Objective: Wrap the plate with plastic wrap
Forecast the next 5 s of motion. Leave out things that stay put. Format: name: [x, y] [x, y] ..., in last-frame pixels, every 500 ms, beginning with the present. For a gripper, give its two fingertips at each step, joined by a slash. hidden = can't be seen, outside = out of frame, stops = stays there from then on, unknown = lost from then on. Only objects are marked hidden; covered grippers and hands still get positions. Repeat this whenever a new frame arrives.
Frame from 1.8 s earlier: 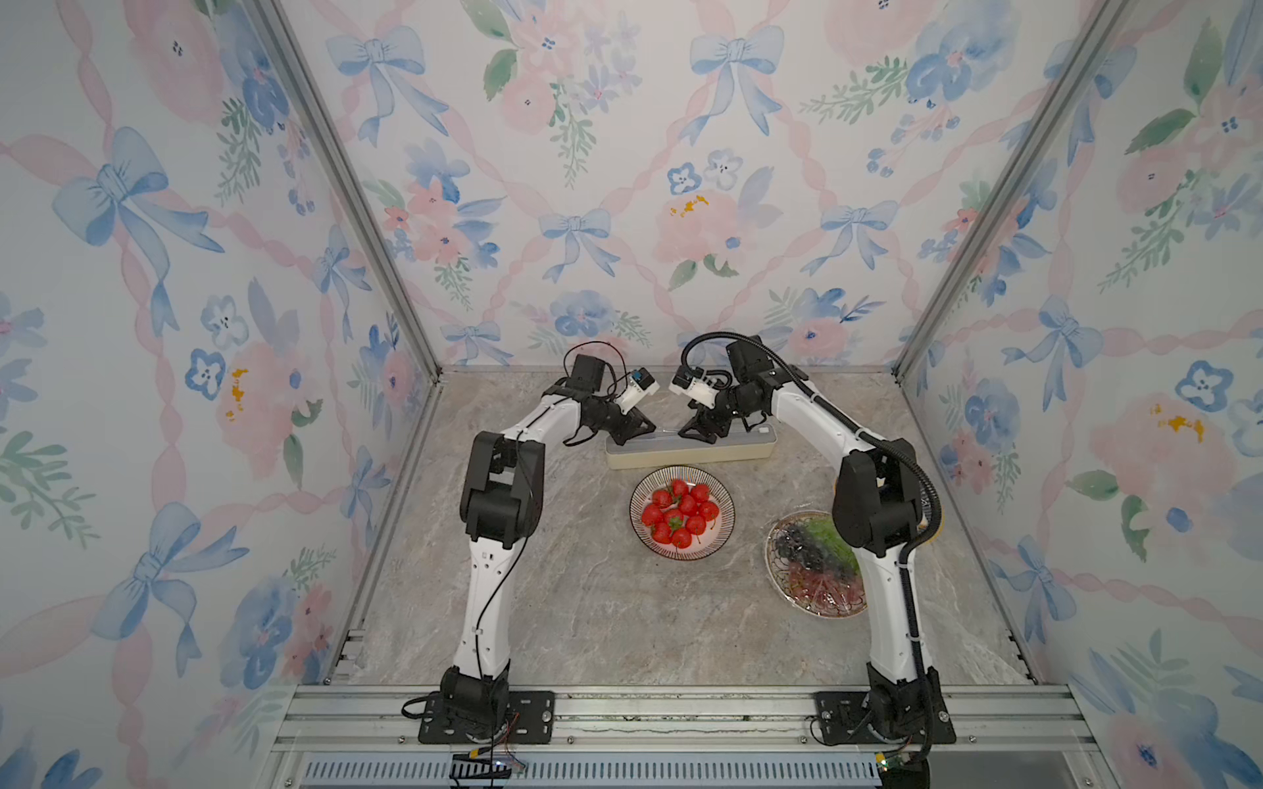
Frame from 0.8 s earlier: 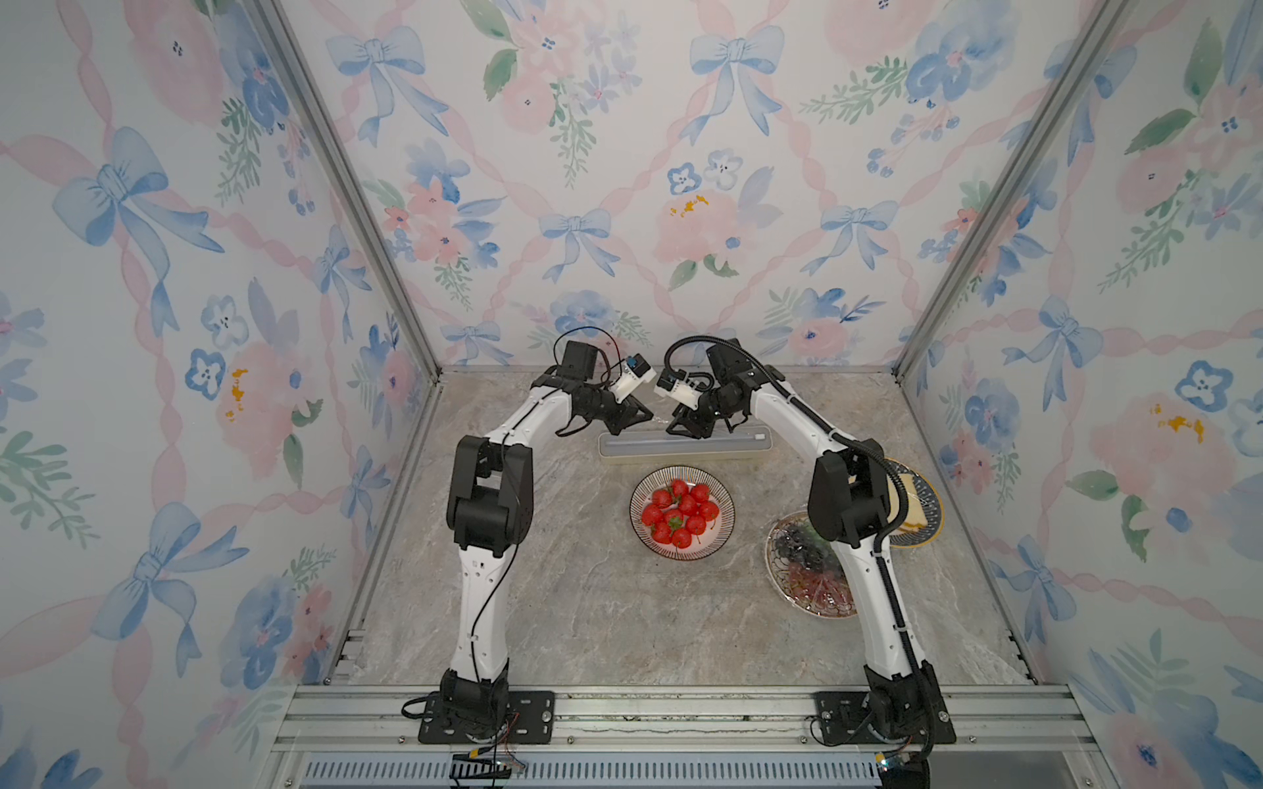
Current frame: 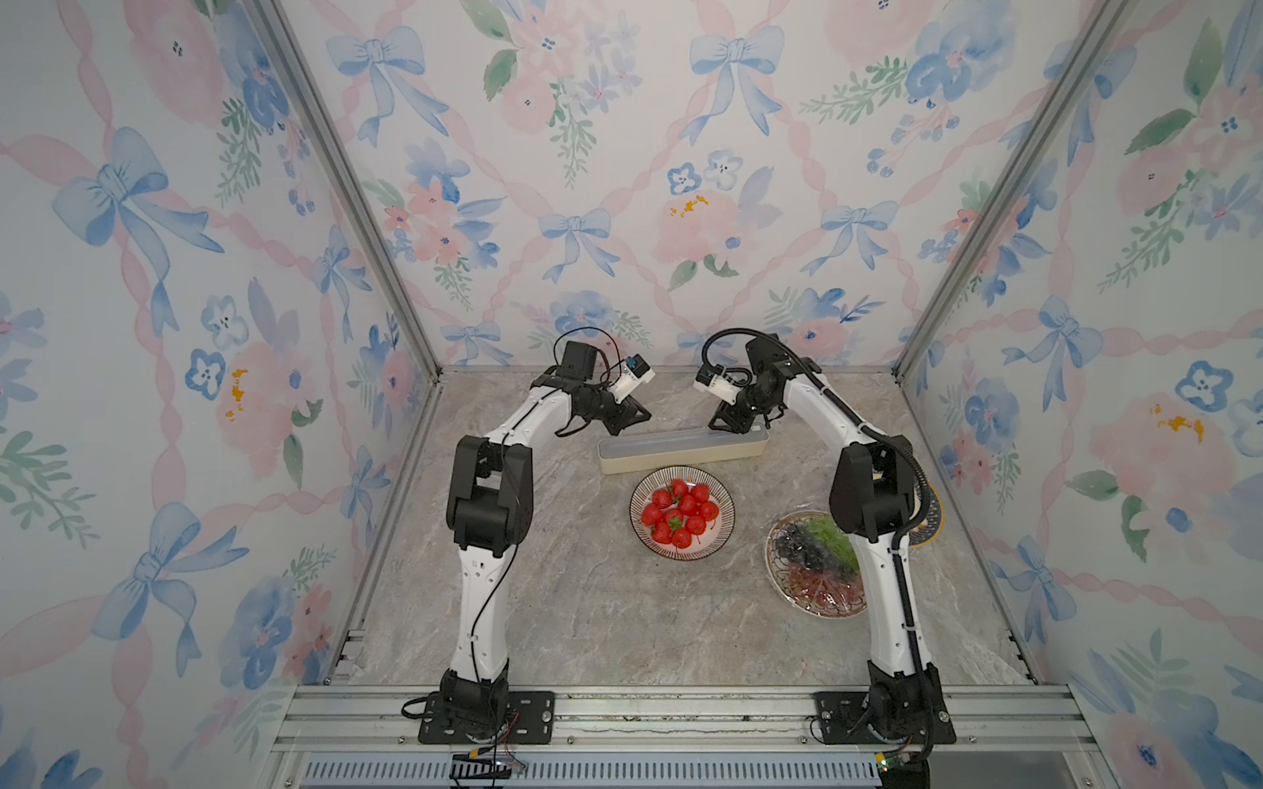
long cream plastic wrap dispenser: [683, 450] [683, 450] [681, 426] [685, 428] [689, 410] [684, 400] [689, 411] [689, 402] [689, 407] [688, 418] [685, 429]
clear plastic wrap sheet: [681, 432] [683, 432] [691, 414] [691, 404] [693, 385] [691, 374] [693, 378] [693, 373] [693, 375] stops
robot's left gripper: [649, 415]/[650, 416] [649, 415]/[649, 416] [650, 400]/[651, 401] [648, 380]/[649, 381] [647, 354]/[648, 355] [644, 341]/[645, 343] stops
robot's right gripper: [712, 426]/[718, 415] [724, 427]/[724, 426] [730, 410]/[730, 409] [734, 393]/[735, 392] [740, 363]/[741, 362] [740, 353]/[740, 352] [741, 347]/[741, 346] stops

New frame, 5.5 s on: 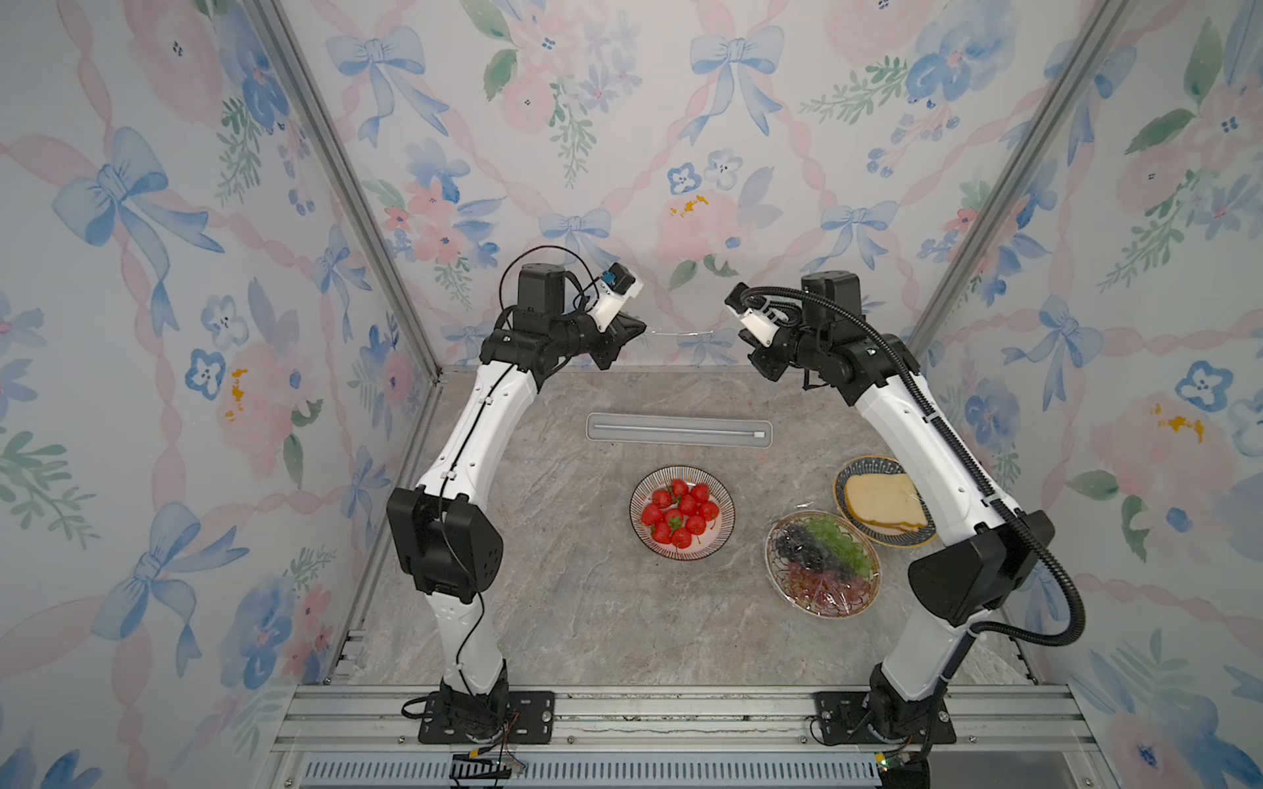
clear plastic wrap sheet: [689, 381] [691, 378] [693, 380] [693, 384] [693, 386] [691, 384] [691, 384] [685, 422] [683, 472] [682, 494] [681, 512]
robot's left gripper: [643, 326]/[644, 327] [646, 323]/[647, 325] [646, 323]/[647, 324] [647, 321]/[649, 323] [647, 319]/[648, 321] [649, 318]/[649, 319] [648, 319]/[649, 320] [652, 386]/[653, 388] [642, 500]/[643, 501] [643, 553]/[645, 554] [644, 568]/[645, 569]
robot's right gripper: [741, 334]/[742, 333] [745, 328]/[746, 327] [746, 328]/[747, 327] [747, 327]/[748, 326] [747, 326]/[748, 325] [750, 323]/[751, 322] [750, 332]/[751, 331] [733, 407]/[734, 406] [729, 508]/[730, 508] [732, 563]/[734, 563] [731, 580]/[732, 579]

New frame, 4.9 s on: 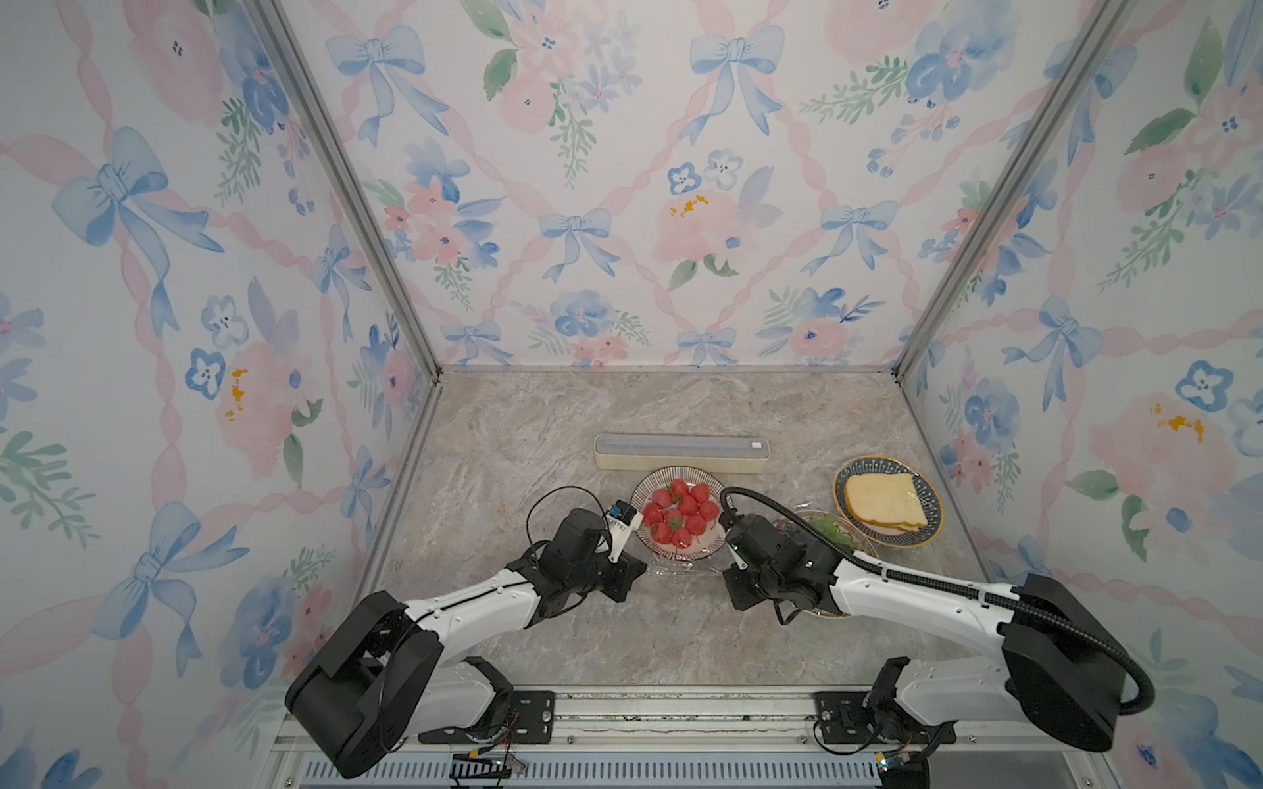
robot's left gripper: [644, 568]/[645, 568] [645, 562]/[646, 563] [644, 549]/[645, 550] [627, 534]/[641, 537] [621, 545]/[646, 545] [632, 557]/[657, 554] [643, 539]/[666, 536] [642, 533]/[667, 529] [636, 534]/[661, 529] stops
robot's right gripper: [731, 580]/[733, 579] [725, 564]/[726, 564] [727, 550]/[728, 550] [730, 542]/[746, 540] [721, 541]/[761, 551] [705, 533]/[747, 544] [688, 524]/[726, 541] [688, 523]/[725, 539] [692, 540]/[730, 559] [679, 525]/[714, 544] [705, 513]/[742, 531]

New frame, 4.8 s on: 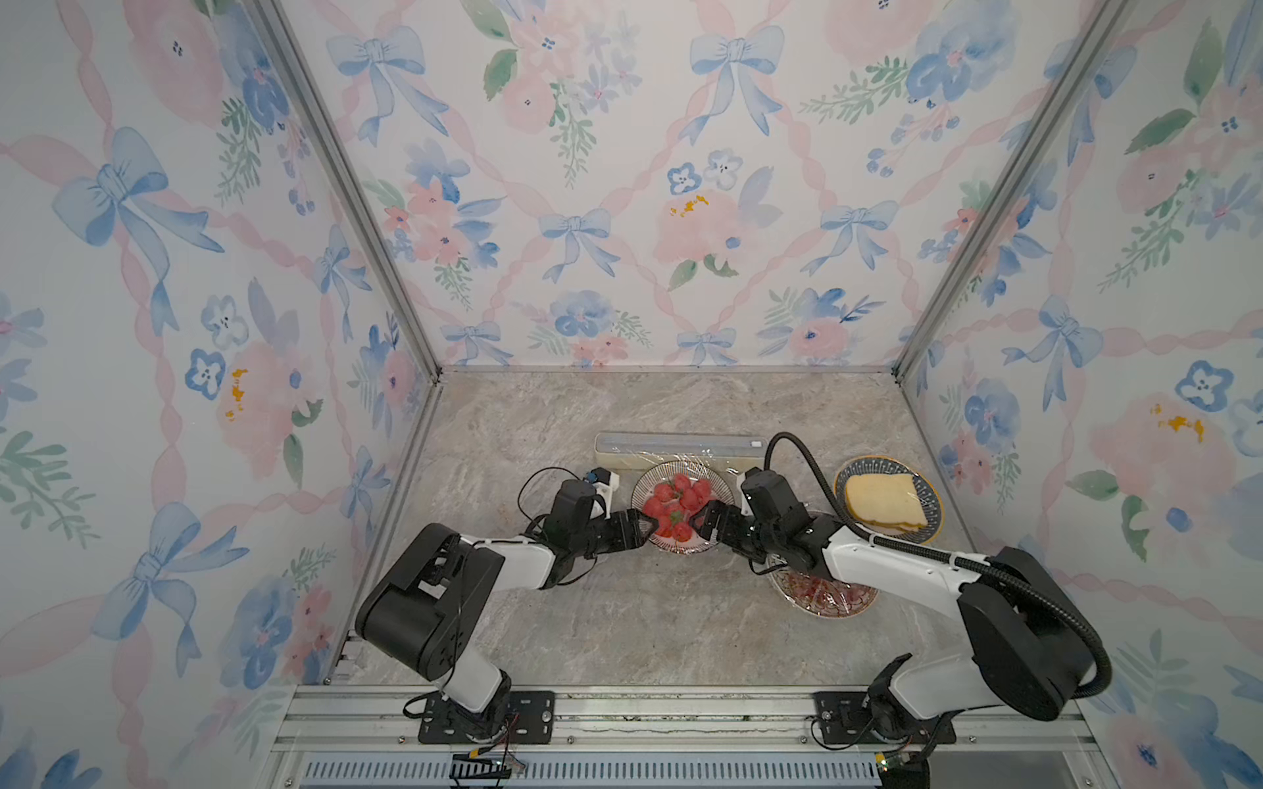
robot's left gripper: [633, 530]/[657, 525] [637, 524]/[663, 519] [645, 530]/[671, 527] [639, 540]/[666, 537] [629, 490]/[660, 494] [713, 429]/[746, 446] [730, 431]/[761, 449] [737, 427]/[770, 448] [736, 427]/[767, 448] [721, 425]/[752, 446] [695, 425]/[727, 444]
robot's right gripper: [692, 521]/[729, 538] [699, 503]/[737, 520] [688, 514]/[726, 529] [688, 528]/[727, 541] [752, 470]/[791, 486] [785, 454]/[809, 469] [771, 448]/[792, 461] stops

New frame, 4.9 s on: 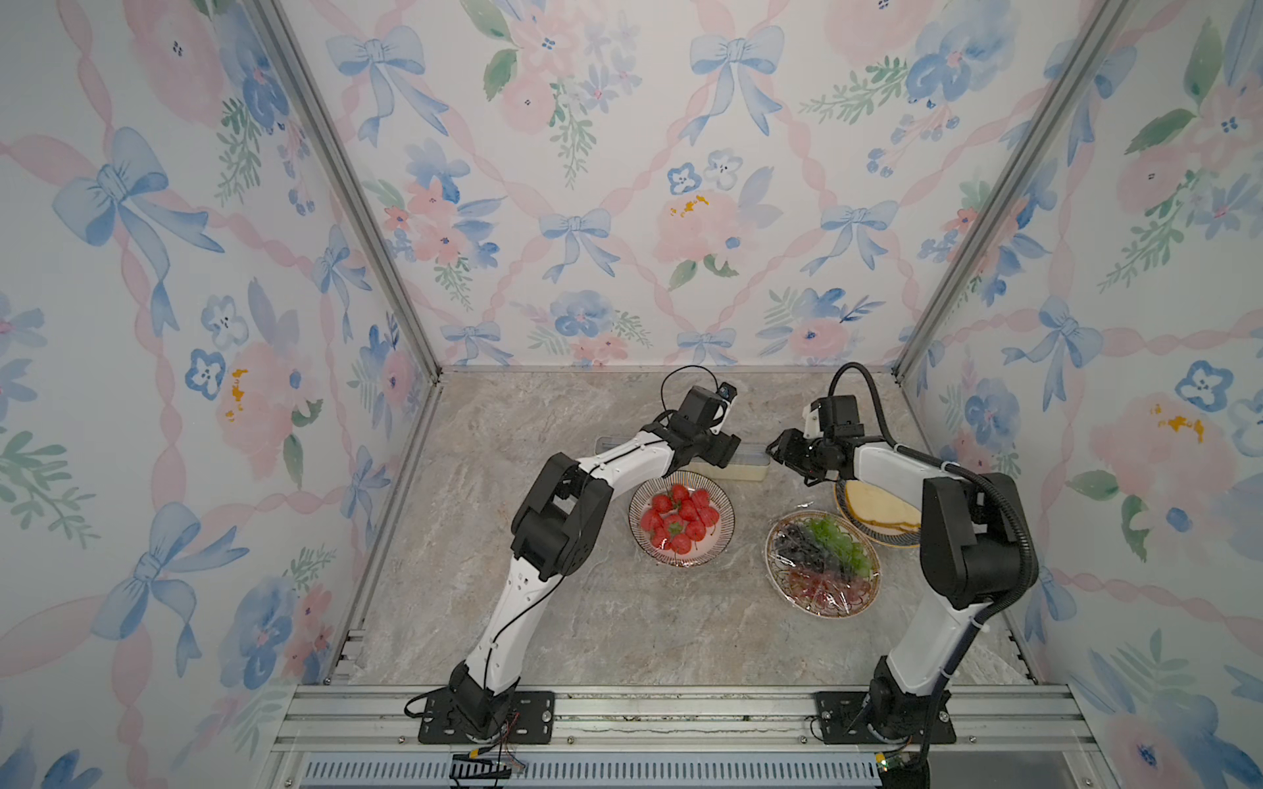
robot's left gripper: [702, 425]/[734, 444] [662, 423]/[694, 439] [623, 423]/[657, 436] [582, 424]/[617, 433] [564, 414]/[604, 418] [575, 458]/[610, 452] [604, 457]/[631, 448] [586, 442]/[614, 433] [628, 471]/[657, 471] [637, 495]/[665, 494] [629, 499]/[659, 497]
robot's right gripper: [769, 451]/[787, 461] [769, 451]/[787, 461] [770, 451]/[787, 460] [770, 451]/[788, 461] [776, 442]/[801, 454] [744, 472]/[773, 486] [722, 455]/[748, 472] [737, 442]/[764, 455] [699, 464]/[726, 465] [697, 482]/[724, 484] [697, 489]/[725, 492]

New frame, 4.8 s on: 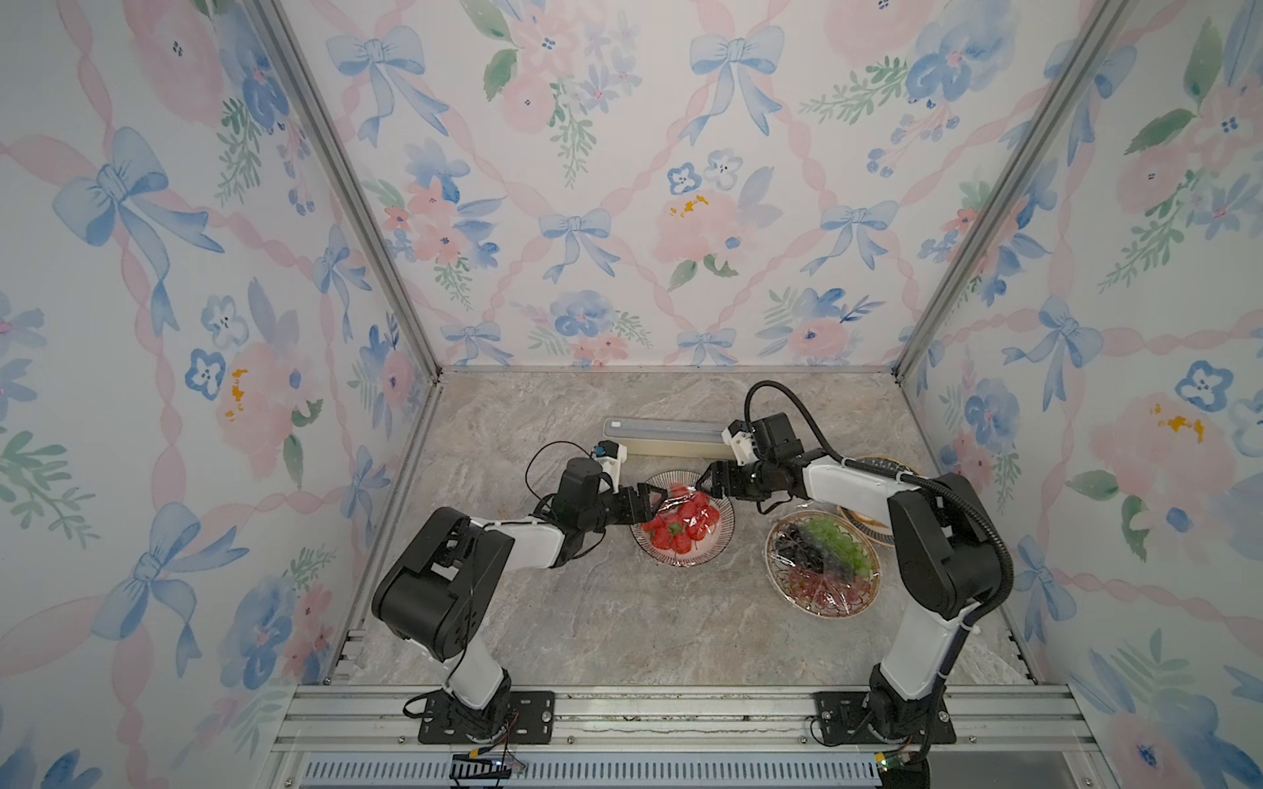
plate of strawberries: [683, 519] [681, 519] [670, 527] [663, 534] [663, 535] [663, 535] [667, 538] stops
clear plastic wrap sheet: [683, 517] [681, 518] [670, 527] [663, 534] [663, 535] [663, 535] [667, 538] stops
robot's left gripper: [636, 496]/[665, 495] [625, 512]/[656, 509] [629, 519]/[661, 516] [600, 503]/[633, 498] [594, 552]/[626, 544] [614, 556]/[645, 549] [625, 556]/[655, 548] stops
robot's right gripper: [698, 486]/[726, 489] [695, 493]/[722, 498] [679, 518]/[706, 524] [694, 508]/[725, 512] [662, 483]/[689, 486] [665, 496]/[692, 499] [672, 510]/[698, 519] [665, 479]/[692, 479] [649, 486]/[675, 486] [649, 490]/[675, 495] [655, 493]/[680, 500]

